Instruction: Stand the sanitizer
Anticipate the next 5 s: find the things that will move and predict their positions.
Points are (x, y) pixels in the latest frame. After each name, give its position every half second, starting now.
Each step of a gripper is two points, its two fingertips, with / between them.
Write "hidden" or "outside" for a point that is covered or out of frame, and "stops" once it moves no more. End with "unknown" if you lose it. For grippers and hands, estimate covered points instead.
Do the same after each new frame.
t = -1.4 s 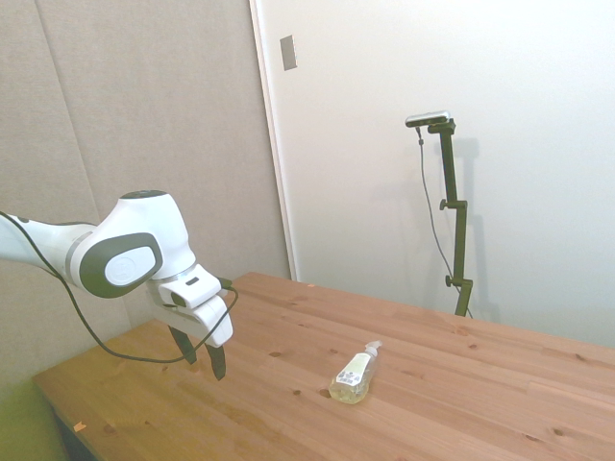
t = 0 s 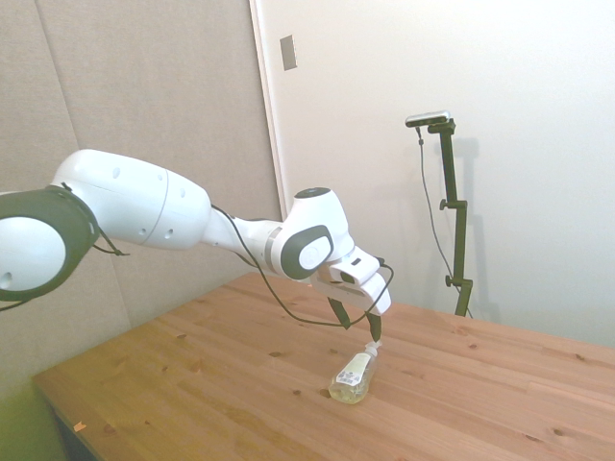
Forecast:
clear sanitizer pump bottle: (355, 376) (355, 376) (355, 376) (355, 376) (339, 365) (333, 346) (341, 325) (349, 319) (351, 322) (349, 325) (346, 325)
gripper: (377, 337)/(351, 326) (387, 353)/(361, 340) (389, 356)/(364, 342) (387, 356)/(369, 345) (379, 351)/(372, 346) (366, 315)/(365, 315) (354, 284)/(354, 284) (358, 271)/(357, 271) (353, 285)/(353, 285) (352, 286)/(349, 284) (349, 295)/(341, 288)

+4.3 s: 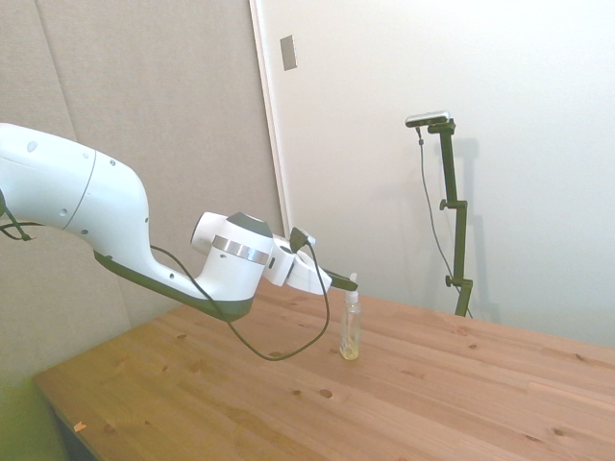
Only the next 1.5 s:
gripper: (352, 285)/(352, 285) (351, 291)/(345, 286) (342, 306)/(331, 295) (294, 333)/(278, 318)

